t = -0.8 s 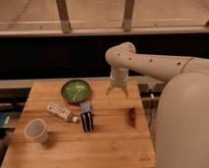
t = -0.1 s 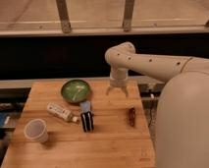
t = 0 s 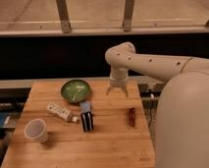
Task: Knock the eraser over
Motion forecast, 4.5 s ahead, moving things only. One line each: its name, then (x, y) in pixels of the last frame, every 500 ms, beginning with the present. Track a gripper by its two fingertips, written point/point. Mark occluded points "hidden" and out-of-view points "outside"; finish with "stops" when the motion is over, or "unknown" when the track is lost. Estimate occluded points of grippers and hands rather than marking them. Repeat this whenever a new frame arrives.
black eraser with white stripes: (87, 122) (87, 122) (87, 122) (87, 122) (87, 122) (87, 122) (87, 122) (83, 122) (75, 125) (69, 127)
robot's right gripper: (108, 95)/(126, 96) (108, 95)/(126, 96) (110, 96)/(124, 97) (116, 96)/(118, 96) (114, 100)/(115, 100) (105, 114)/(106, 114) (97, 116)/(98, 116) (87, 117)/(89, 116) (80, 121)/(81, 121) (87, 110)/(89, 110)

